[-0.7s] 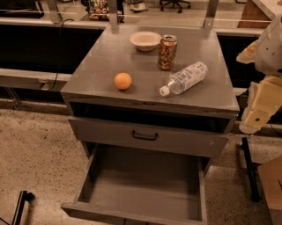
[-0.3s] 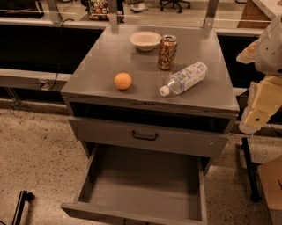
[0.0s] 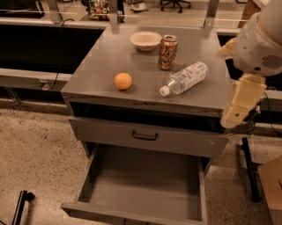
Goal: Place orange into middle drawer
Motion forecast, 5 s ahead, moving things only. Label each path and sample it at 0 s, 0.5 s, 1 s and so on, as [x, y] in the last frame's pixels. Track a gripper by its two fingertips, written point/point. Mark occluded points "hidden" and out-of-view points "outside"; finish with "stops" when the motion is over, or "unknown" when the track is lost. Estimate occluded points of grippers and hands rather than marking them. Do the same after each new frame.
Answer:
orange: [123, 81] [123, 81] [123, 81] [123, 81] [123, 81] [123, 81] [123, 81] [123, 79] [124, 78] [134, 91] [135, 101]
robot gripper with yellow fingers: [227, 125]/[220, 54] [178, 114]/[166, 52] [144, 106]/[135, 51] [126, 99]/[122, 51] [124, 94]/[124, 52] [123, 91]/[126, 57] [122, 88]/[124, 71] [122, 86]/[124, 70] [125, 86]/[123, 69] [135, 100]/[132, 81] [137, 110]/[133, 91]

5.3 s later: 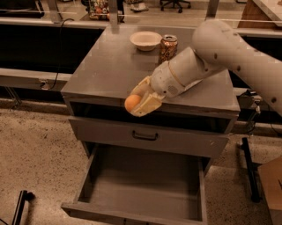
orange: [134, 104] [136, 124] [141, 149] [139, 151] [137, 163] [136, 175] [135, 178] [134, 180] [128, 180] [125, 176] [124, 176]
robot gripper with yellow fingers: [135, 113]/[133, 94] [136, 134]/[135, 115] [139, 160]/[141, 140] [137, 161]/[140, 142] [136, 173]/[139, 154] [135, 185]/[138, 167] [134, 188]/[137, 169] [132, 190]/[136, 172] [126, 189]/[130, 171] [122, 185]/[127, 168] [121, 185]/[126, 168]

